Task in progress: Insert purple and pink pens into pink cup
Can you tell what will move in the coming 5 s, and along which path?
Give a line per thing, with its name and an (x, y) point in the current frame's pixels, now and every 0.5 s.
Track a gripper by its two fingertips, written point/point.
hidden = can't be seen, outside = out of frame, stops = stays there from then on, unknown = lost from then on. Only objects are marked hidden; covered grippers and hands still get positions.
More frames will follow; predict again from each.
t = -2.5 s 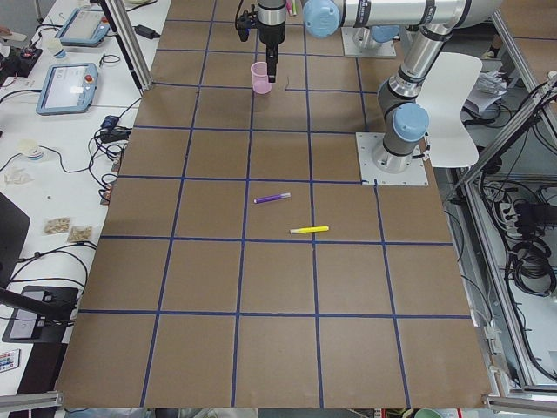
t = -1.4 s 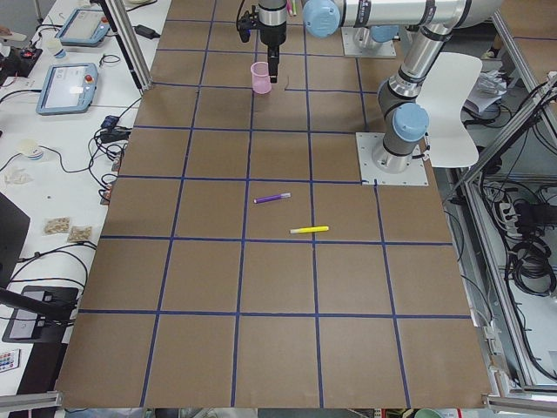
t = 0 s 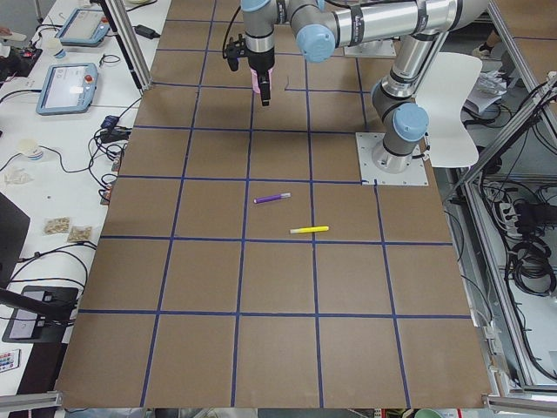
purple pen: (272, 198) (272, 198) (272, 198) (272, 198) (272, 198) (272, 198) (272, 198) (271, 197) (264, 191) (246, 175) (239, 162)
pink pen: hidden hidden hidden (288, 7) (288, 7) (288, 7) (288, 7) (287, 7) (284, 5) (278, 1) hidden
robot's left gripper: (266, 106)/(263, 87) (261, 147)/(255, 126) (262, 196)/(255, 176) (256, 207)/(251, 186) (256, 209)/(251, 188) (257, 208)/(253, 192) (259, 208)/(256, 197) (261, 204)/(260, 200) (251, 200)/(251, 196) (229, 178)/(229, 174) (223, 164)/(223, 160)
robot's right gripper: outside outside outside outside (288, 1)/(274, 2) (290, 4)/(277, 5) (290, 5)/(277, 7) (285, 7)/(280, 7) (283, 5)/(280, 5) outside outside

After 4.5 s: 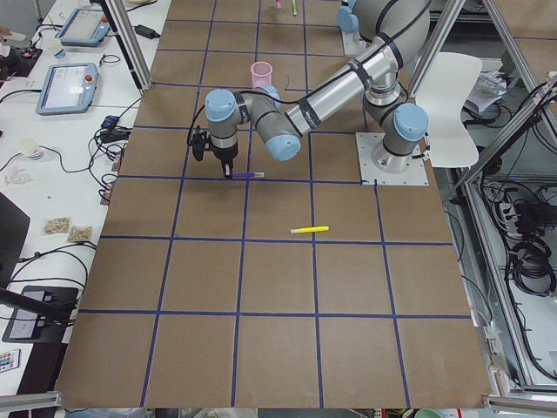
purple pen: (245, 175) (239, 161) (236, 154) (234, 146) (231, 140) (230, 136) (229, 133) (228, 129) (229, 119) (236, 94) (243, 69)
pink pen: (278, 1) hidden hidden hidden (259, 34) hidden hidden hidden hidden hidden (260, 73)
robot's left gripper: (229, 178)/(229, 174) (223, 164)/(223, 160) (221, 159)/(221, 155) (217, 147)/(217, 143) (216, 141)/(216, 137) (215, 138)/(214, 134) (214, 136)/(214, 133) (213, 139)/(213, 136) (211, 114)/(211, 111) (211, 87)/(210, 83) (224, 68)/(223, 64)
robot's right gripper: outside outside outside (260, 12)/(256, 11) (261, 26)/(257, 26) (261, 39)/(258, 39) (262, 45)/(257, 45) (268, 43)/(250, 43) (250, 15)/(230, 10) outside outside

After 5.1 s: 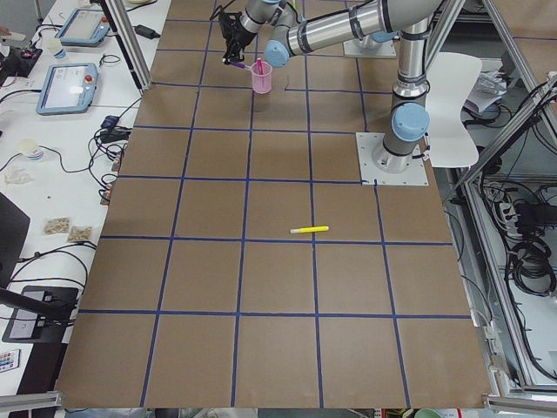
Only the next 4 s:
purple pen: (244, 66) (253, 61) (257, 64) (261, 68) (263, 71) (263, 74) stops
robot's left gripper: (226, 66)/(225, 63) (238, 60)/(237, 56) (242, 63)/(241, 59) (245, 66)/(244, 63) (248, 69)/(247, 65) (248, 69)/(244, 55) (234, 75)/(231, 59) (241, 85)/(241, 70) (253, 87)/(252, 71)

